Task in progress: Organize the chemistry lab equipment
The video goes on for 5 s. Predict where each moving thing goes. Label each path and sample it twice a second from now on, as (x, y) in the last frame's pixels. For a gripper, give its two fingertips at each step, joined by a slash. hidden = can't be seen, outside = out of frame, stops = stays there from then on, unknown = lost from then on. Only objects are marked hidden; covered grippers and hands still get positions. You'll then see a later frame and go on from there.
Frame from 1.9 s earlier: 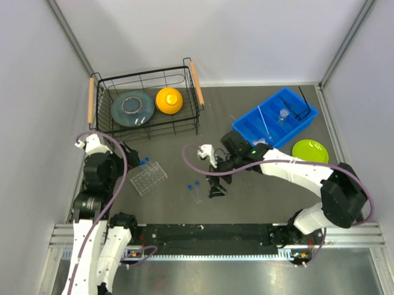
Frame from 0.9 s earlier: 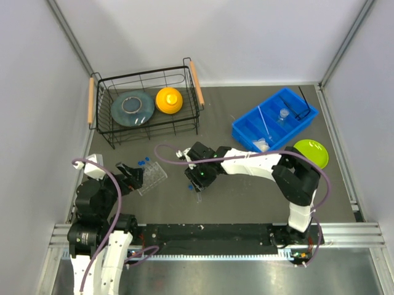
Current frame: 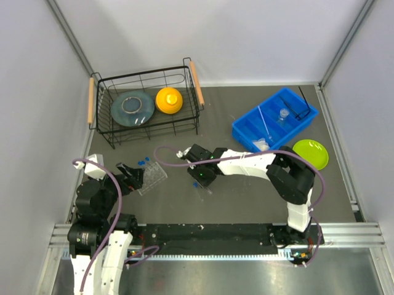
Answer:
blue-capped test tube: (206, 187) (211, 177) (209, 172) (207, 172) (207, 175) (207, 177) (204, 178) (186, 175) hidden hidden hidden
robot's left gripper: (124, 174)/(142, 168) (130, 175)/(147, 170) (162, 181)/(170, 175) (174, 177)/(180, 170) (191, 175)/(198, 169) (198, 173)/(202, 170) (201, 171)/(201, 171) (173, 167)/(173, 166) (140, 166)/(140, 166) (131, 165)/(131, 164) (134, 165)/(135, 165)
robot's right gripper: (202, 186)/(205, 183) (210, 176)/(211, 175) (211, 164)/(211, 164) (203, 171)/(204, 170) (204, 174)/(204, 173) (203, 175)/(203, 174) (202, 176)/(203, 175) (208, 181)/(211, 164) (225, 183)/(226, 165) (229, 183)/(229, 164) (229, 183)/(229, 164)

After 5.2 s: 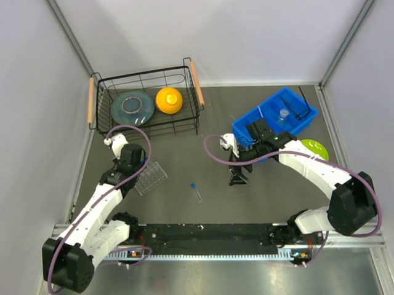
blue-capped test tube: (196, 193) (196, 193) (196, 193) (196, 193) (196, 193) (196, 193) (196, 193) hidden hidden (199, 187) (200, 180)
robot's left gripper: (134, 164)/(135, 164) (134, 164)/(135, 163) (133, 164)/(136, 163) (134, 165)/(137, 164) (125, 168)/(136, 161) (119, 169)/(137, 159) (123, 174)/(141, 165) (121, 178)/(138, 169) (120, 180)/(137, 170) (133, 179)/(146, 169) (174, 179)/(180, 170)
robot's right gripper: (229, 183)/(229, 165) (229, 183)/(228, 165) (229, 183)/(228, 165) (229, 183)/(228, 165) (228, 184)/(227, 165) (223, 188)/(222, 168) (203, 210)/(206, 189) (196, 202)/(201, 190) (200, 197)/(202, 191) (204, 187)/(204, 187) (201, 183)/(201, 183)

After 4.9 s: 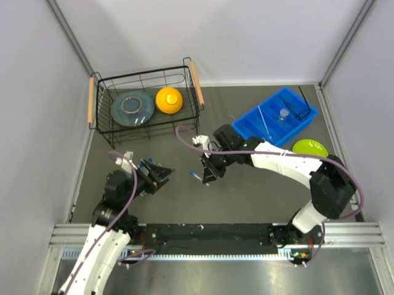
blue-capped test tube: (200, 179) (198, 186) (198, 185) (198, 185) hidden hidden hidden hidden hidden hidden (139, 176)
robot's left gripper: (168, 178)/(174, 170) (188, 179)/(194, 174) (192, 179)/(195, 176) (194, 180)/(196, 178) (182, 173)/(183, 172) (135, 171)/(136, 170) (128, 170)/(129, 169) (132, 168)/(133, 167) stops
robot's right gripper: (203, 182)/(204, 181) (201, 188)/(201, 187) (201, 188)/(202, 187) (202, 186)/(202, 186) (206, 188)/(209, 175) (227, 167)/(232, 151) (229, 172)/(232, 156) stops

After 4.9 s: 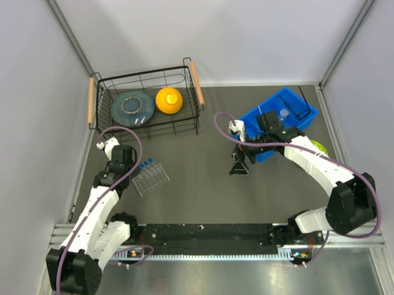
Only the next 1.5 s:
robot's left gripper: (132, 170)/(133, 169) (132, 171)/(133, 170) (129, 174)/(135, 170) (115, 163)/(131, 153)
robot's right gripper: (229, 172)/(232, 156) (229, 173)/(232, 156) (229, 173)/(232, 157) (234, 167)/(239, 149)

